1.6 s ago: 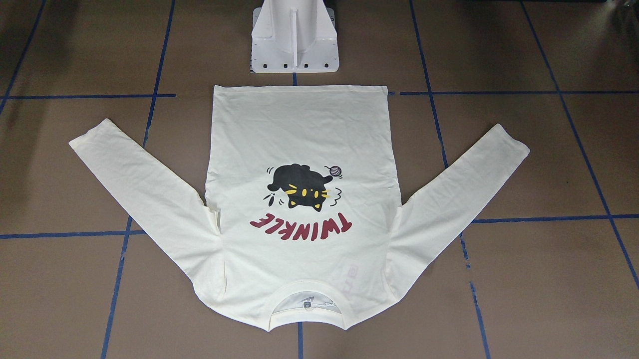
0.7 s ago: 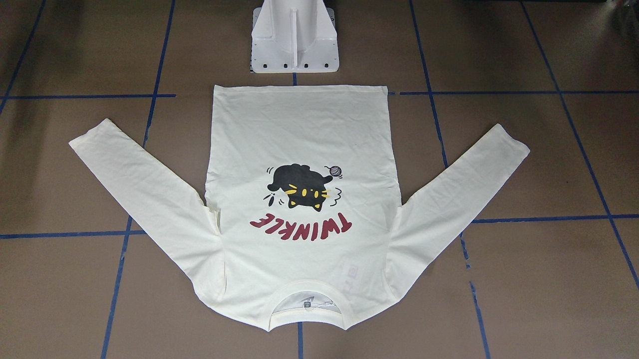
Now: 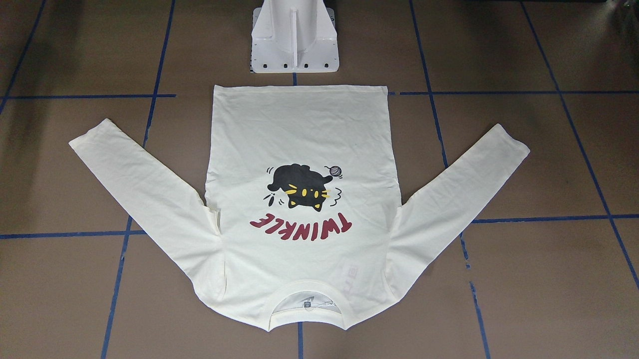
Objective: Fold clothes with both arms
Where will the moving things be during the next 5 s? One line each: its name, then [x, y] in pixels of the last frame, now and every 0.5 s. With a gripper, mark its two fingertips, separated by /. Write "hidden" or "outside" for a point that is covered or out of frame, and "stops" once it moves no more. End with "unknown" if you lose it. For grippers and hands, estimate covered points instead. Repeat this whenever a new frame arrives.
white long-sleeve cat shirt: [301, 204] [301, 204] [301, 204] [301, 204] [301, 204] [301, 204] [301, 204] [302, 204] [305, 205] [312, 206] [318, 207]
robot's right gripper: outside outside [53, 156]/[26, 159] [74, 146]/[52, 149] [86, 145]/[66, 147] [84, 145]/[66, 147] [83, 146]/[69, 147] [83, 146]/[83, 146] [98, 151]/[98, 151] [150, 176]/[149, 175] [247, 199]/[246, 199]

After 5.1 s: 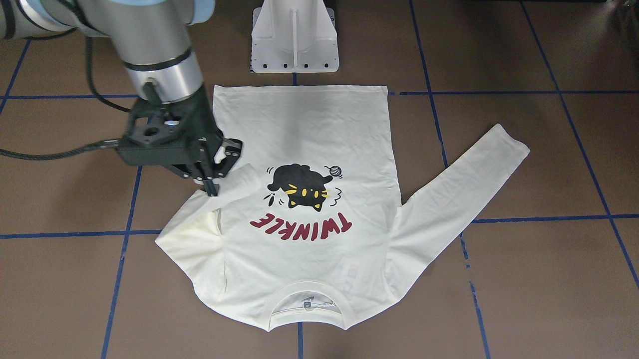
robot's left gripper: outside outside outside outside outside outside/[627, 154] [571, 156]/[534, 141] [527, 140]/[496, 125] [506, 133]/[479, 118] [506, 134]/[484, 122] [504, 136]/[496, 132]
robot's right gripper: [269, 203]/[268, 203] [374, 209]/[374, 209] [415, 197]/[408, 198] [445, 197]/[405, 201] [391, 235]/[335, 238] [218, 274]/[158, 286] [68, 251]/[7, 269] [41, 222]/outside [36, 214]/outside stops

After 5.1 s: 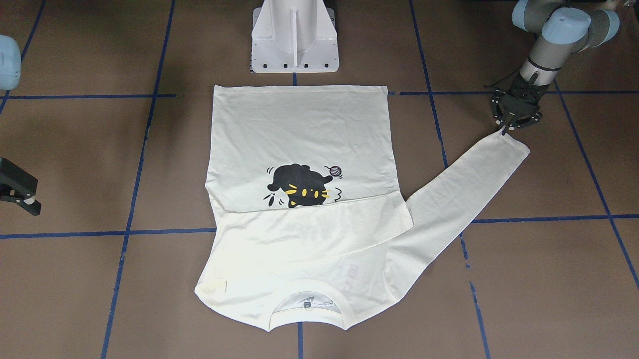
white long-sleeve cat shirt: [327, 207] [323, 209] [318, 210] [313, 210] [309, 209] stops
robot's left gripper: [504, 137]/[499, 134] [499, 147]/[498, 147] [472, 188]/[471, 187] [422, 215]/[420, 215] [323, 233]/[322, 233] [273, 223]/[272, 223] [238, 210]/[231, 208] [257, 227]/[224, 211] [338, 253]/[296, 230] [407, 189]/[366, 170] [402, 125]/[368, 114]
robot's right gripper: [38, 212]/outside [37, 212]/outside [33, 212]/outside [24, 214]/outside [15, 216]/outside [13, 216]/outside [12, 217]/outside [20, 217]/outside [78, 210]/[23, 220] [161, 156]/[117, 159] [208, 95]/[172, 95]

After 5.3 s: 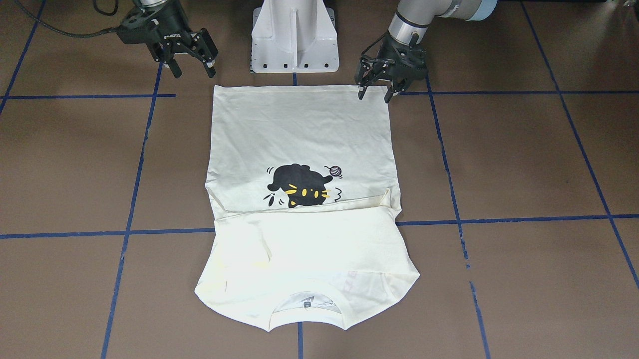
robot's left gripper: [385, 103]/[360, 99] [386, 90]/[369, 90] [390, 90]/[374, 90] [390, 91]/[374, 91] [385, 92]/[378, 92] [381, 91]/[380, 91] [376, 86]/[375, 86] stops
robot's right gripper: [213, 77]/[182, 78] [212, 72]/[182, 73] [212, 71]/[182, 72] [212, 71]/[182, 72] [212, 71]/[182, 72] [212, 71]/[183, 72] [214, 76]/[192, 73] [229, 89]/[208, 87] [227, 94]/[210, 92] [219, 95]/[217, 95] [217, 95]/[217, 95]

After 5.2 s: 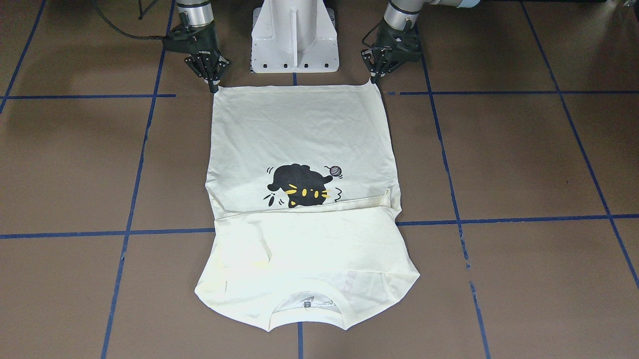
white long-sleeve cat shirt: [305, 208] [305, 208] [305, 208] [305, 208] [305, 195] [305, 164] [305, 134] [311, 158] [317, 184] [318, 190] [318, 190]
robot's left gripper: [373, 84]/[373, 84] [374, 84]/[373, 84] [374, 84]/[374, 84] [374, 84]/[374, 84] [373, 83]/[373, 83] [370, 50]/[369, 50] outside [403, 43]/[402, 43] [418, 117]/[417, 117] [414, 180]/[414, 180] [417, 196]/[416, 196]
robot's right gripper: [216, 93]/[215, 93] [219, 92]/[203, 89] [220, 91]/[206, 89] [221, 90]/[214, 89] [218, 91]/[218, 91] [210, 69]/[210, 69] [193, 23]/[192, 23] [203, 58]/[203, 58] [204, 155]/[203, 155] [230, 224]/[230, 224] [228, 238]/[228, 238]

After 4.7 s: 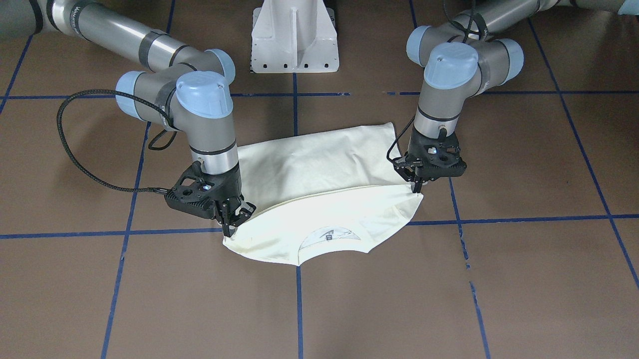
white long-sleeve cat shirt: [318, 190] [318, 190] [317, 190] [316, 190] [316, 190] [326, 195] [342, 202] [357, 209] [369, 223] [380, 237] [390, 249]
robot's left gripper: [415, 190]/[415, 190] [417, 195]/[416, 195] [436, 171]/[405, 167] [414, 142]/[384, 138] [400, 133]/[376, 130] [391, 131]/[381, 130] [399, 137]/[398, 137] [468, 214]/[467, 214] [474, 312]/[473, 312] [507, 335]/[480, 331] [545, 324]/[495, 312]
robot's right gripper: [230, 234]/[230, 234] [230, 238]/[225, 237] [232, 238]/[199, 233] [230, 233]/[190, 229] [229, 232]/[189, 227] [227, 232]/[187, 227] [227, 232]/[187, 227] [228, 231]/[188, 227] [229, 229]/[189, 224] [248, 225]/[208, 219] [308, 227]/[277, 219]

